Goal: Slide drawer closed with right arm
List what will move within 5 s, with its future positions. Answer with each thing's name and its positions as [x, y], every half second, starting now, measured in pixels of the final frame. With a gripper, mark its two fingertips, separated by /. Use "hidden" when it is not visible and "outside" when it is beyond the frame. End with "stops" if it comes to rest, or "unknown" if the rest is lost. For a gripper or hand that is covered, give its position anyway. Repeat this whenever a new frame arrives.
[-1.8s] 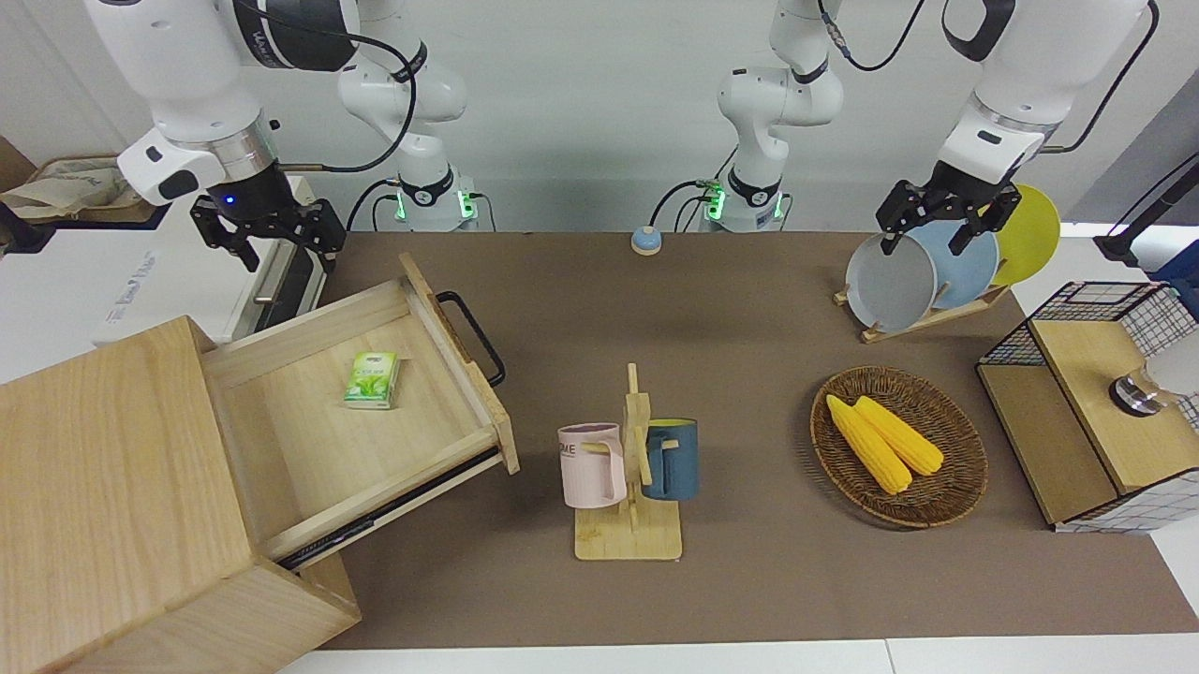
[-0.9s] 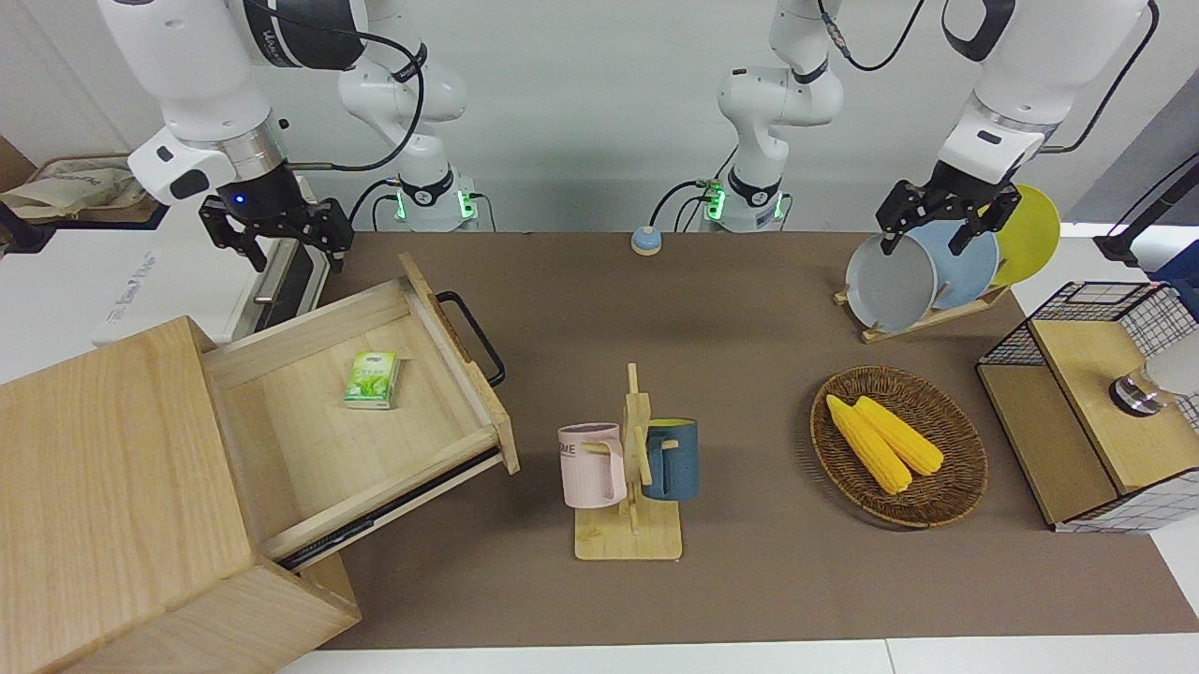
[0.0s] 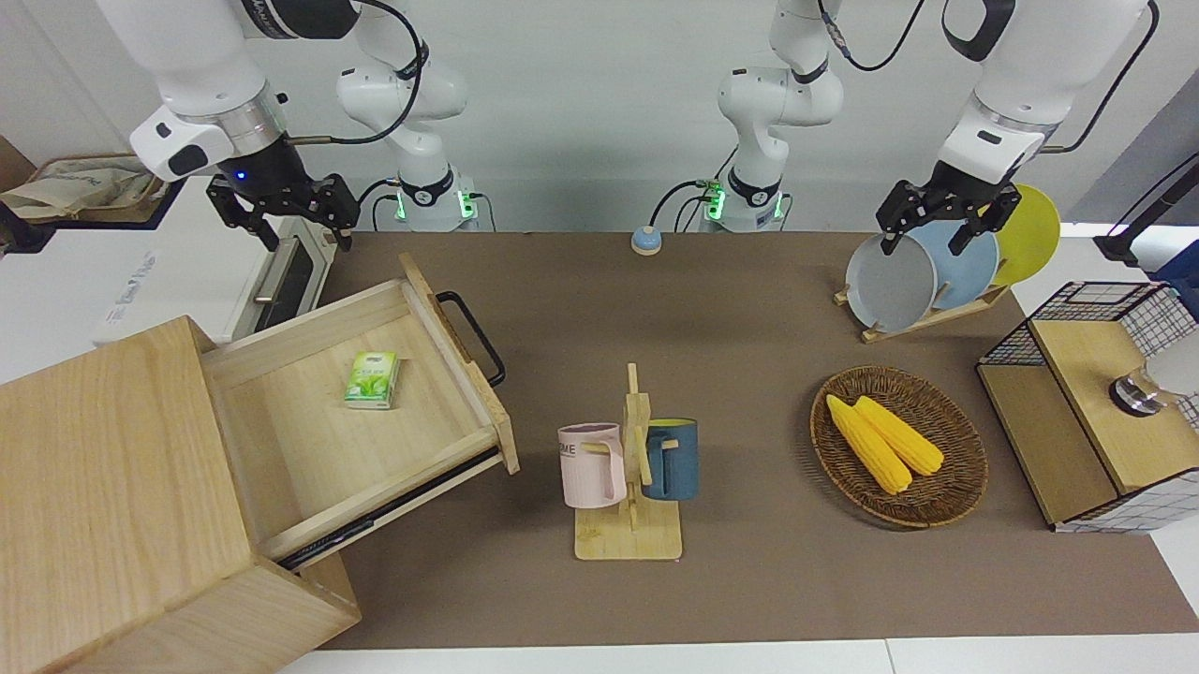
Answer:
left gripper: [273, 249]/[347, 247] [291, 255]/[329, 253] [300, 255]/[321, 254] [319, 251]/[328, 251] [359, 241]/[367, 241] [410, 245]/[418, 245] [480, 265]/[488, 265] [501, 289]/[508, 288] [521, 312]/[529, 310] [523, 332]/[531, 330] [507, 361]/[514, 359]

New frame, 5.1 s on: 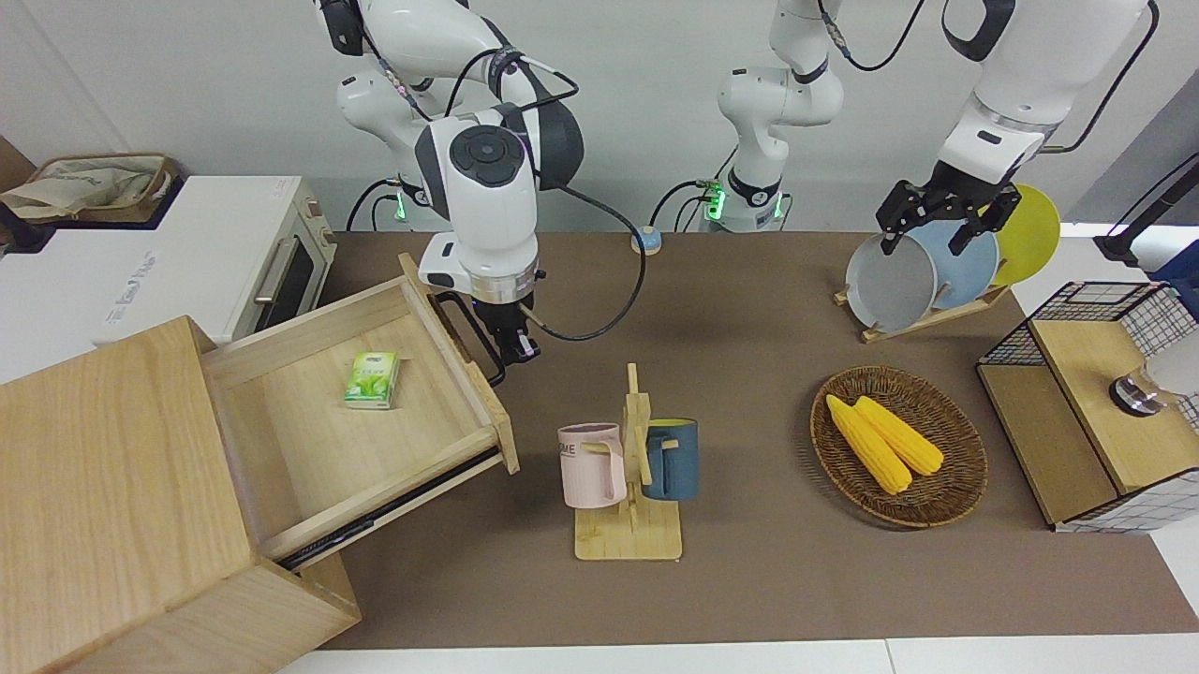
wooden drawer with black handle: [348, 410] [343, 414] [321, 424] [305, 431] [279, 443] [234, 462] [197, 478] [161, 495] [149, 500] stops
small green packet: [373, 380] [366, 384] [341, 394] [324, 401] [295, 413] [249, 433] [217, 446] hidden hidden hidden hidden
left gripper: [504, 365]/[511, 363] [492, 381]/[501, 379] [472, 394]/[482, 392] [459, 403]/[468, 401] [432, 411]/[441, 409] [386, 420]/[395, 417] [347, 425]/[356, 421] [308, 427]/[317, 423] [299, 427]/[308, 423] stops

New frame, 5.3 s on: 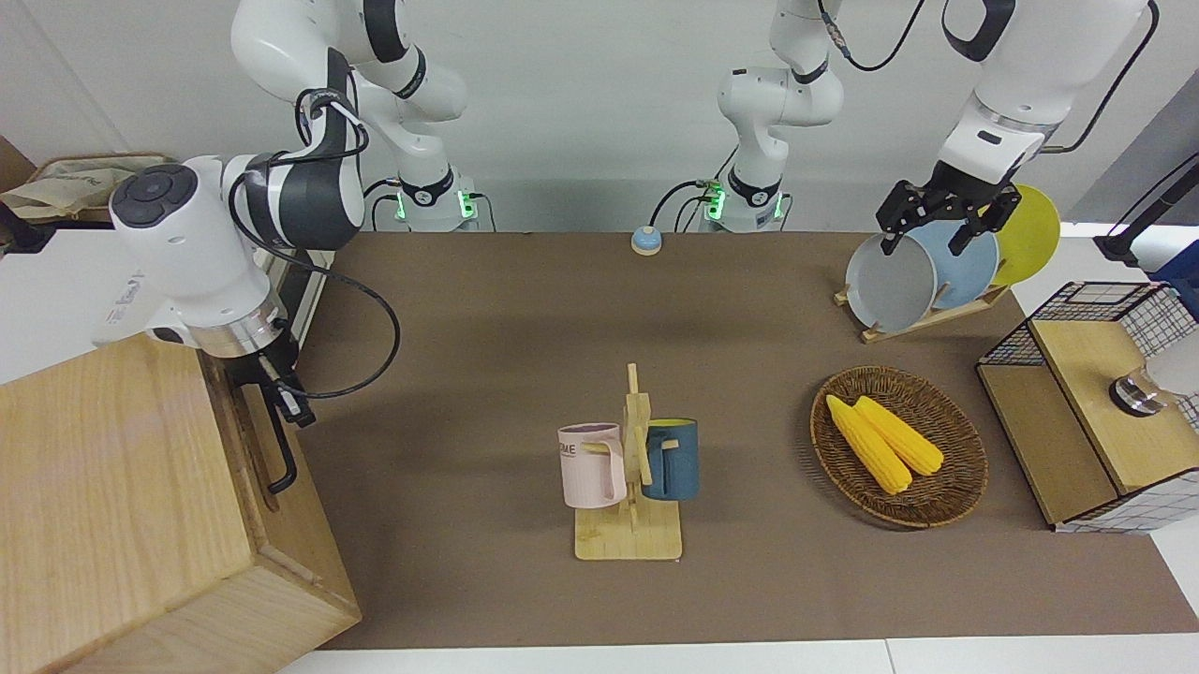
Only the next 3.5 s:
left gripper: [298, 427]/[307, 423] [339, 413]/[346, 409] [360, 372]/[368, 368] [343, 322]/[356, 319] [314, 306]/[344, 306] [285, 290]/[332, 293] [260, 279]/[330, 284] [250, 278]/[325, 282]

